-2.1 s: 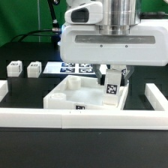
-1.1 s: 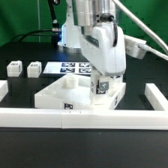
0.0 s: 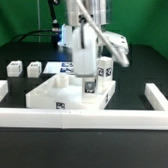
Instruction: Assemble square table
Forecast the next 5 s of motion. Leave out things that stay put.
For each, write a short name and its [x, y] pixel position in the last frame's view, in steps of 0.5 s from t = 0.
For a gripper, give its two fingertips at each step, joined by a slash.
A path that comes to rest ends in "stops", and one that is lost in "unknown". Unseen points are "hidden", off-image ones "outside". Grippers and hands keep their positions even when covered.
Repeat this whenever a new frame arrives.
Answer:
white square tabletop: [73, 93] [73, 94] [73, 94] [73, 94] [73, 94] [72, 94] [71, 94] [69, 94] [66, 93] [64, 92] [62, 93]
white tagged table leg: [90, 86] [96, 86] [96, 87] [96, 87] [96, 87] [94, 87] [91, 87] [89, 86] [85, 85] [83, 84] [85, 84]
white tagged table leg: [105, 72] [103, 72] [103, 72] [103, 72] [103, 72] [104, 72] [103, 72] [101, 72] [98, 71] [95, 70] [91, 70]
gripper: [93, 83]/[91, 88] [99, 84]/[95, 89] [99, 79]/[107, 89] [91, 80]/[114, 86] [81, 81]/[112, 84] [89, 82]/[103, 83] [73, 79]/[84, 82] [81, 80]/[91, 83] [81, 80]/[90, 83] [77, 77]/[82, 81] [79, 77]/[83, 81]

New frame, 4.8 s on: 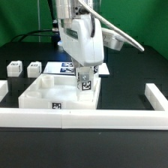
white square tabletop: [62, 93] [62, 93] [62, 93] [62, 93] [62, 93] [64, 93] [66, 92] [67, 92] [63, 91] [59, 92] [59, 92]
white tagged table leg: [85, 84] [86, 85] [86, 85] [86, 85] [89, 85] [89, 84] [88, 84] [87, 84] [77, 84] [67, 85] [67, 86]
white tagged table leg: [91, 70] [91, 70] [91, 70] [90, 70] [90, 69] [93, 70] [97, 70] [98, 71] [97, 71] [94, 72] [94, 72]
gripper: [79, 77]/[83, 80] [79, 77]/[83, 81] [70, 77]/[92, 82] [75, 82]/[106, 81] [82, 82]/[96, 82] [78, 81]/[90, 83] [85, 81]/[90, 84] [85, 81]/[91, 84] [81, 81]/[78, 84] [70, 82]/[63, 85] [79, 80]/[84, 86]

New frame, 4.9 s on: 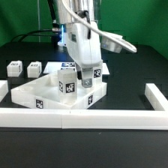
white square tabletop: [59, 92] [59, 92] [59, 92] [59, 92] [59, 92] [60, 92] [67, 92] [88, 95] [109, 98] [120, 99] [120, 99]
white tagged table leg: [67, 86] [67, 86] [67, 86] [67, 86] [67, 86] [65, 86] [62, 86] [73, 87] [84, 88] [93, 88] [92, 88]
white tagged table leg: [94, 72] [94, 72] [94, 72] [94, 72] [94, 72] [94, 73] [101, 76] [119, 82] [138, 89] [149, 90] [148, 90]
gripper: [82, 80]/[87, 86] [74, 80]/[88, 86] [60, 77]/[89, 79] [52, 76]/[84, 75] [48, 80]/[80, 77] [56, 79]/[71, 78] [58, 77]/[68, 80] [61, 77]/[68, 80] [83, 80]/[81, 84] [98, 80]/[91, 83] [97, 79]/[89, 83]

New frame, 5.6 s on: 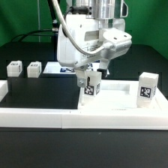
white tagged table leg: [148, 90] [148, 90] [148, 90] [148, 90] [148, 90] [148, 90] [148, 90] [148, 90] [148, 90] [146, 88] [145, 87]
gripper: [100, 78]/[85, 85] [100, 78]/[85, 85] [100, 78]/[85, 86] [89, 57]/[95, 60] [77, 61]/[99, 63] [73, 64]/[102, 66] [67, 79]/[96, 78] [72, 92]/[100, 92] [69, 96]/[96, 95] [71, 97]/[92, 96] [79, 96]/[82, 96]

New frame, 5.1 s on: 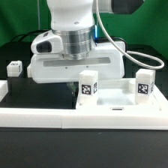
white square tabletop: [118, 96] [118, 96] [111, 91] [103, 85] [91, 82] [78, 82] [69, 84] [64, 88] [66, 90] [81, 92] [88, 93]
white tagged table leg: [88, 87] [88, 87] [90, 84] [92, 81] [95, 78] [97, 77] [96, 76] [95, 75] [99, 74] [113, 73] [118, 72]
white tagged table leg: [145, 87] [145, 87] [141, 81] [135, 73] [127, 65] [111, 62] [88, 63] [62, 65] [54, 66] [71, 65] [78, 66]
gripper: [79, 96]/[82, 96] [79, 96]/[82, 96] [79, 96]/[81, 96] [67, 86]/[69, 86] [64, 88]/[66, 87] [65, 93]/[66, 92] [64, 97]/[63, 96] [79, 102]/[77, 101] [76, 102]/[74, 101] [128, 105]/[125, 104] [123, 105]/[120, 104]

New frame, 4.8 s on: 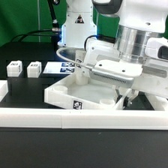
white square tabletop: [89, 92] [87, 95] [85, 97] [84, 97] [95, 98] [111, 98] stops
white tagged table leg: [121, 72] [113, 72] [106, 72] [104, 73] [114, 73] [128, 73] stops
white tagged table leg: [82, 65] [71, 68] [61, 71] [59, 72] [69, 73] [81, 73] stops
gripper: [124, 106]/[121, 105] [122, 105]/[119, 104] [120, 104]/[117, 104] [119, 104]/[115, 104] [130, 105]/[127, 106] [142, 104]/[139, 104] [145, 105]/[142, 105] [142, 105]/[125, 104] [144, 106]/[115, 103] [147, 83]/[118, 77] [98, 49]/[69, 38]

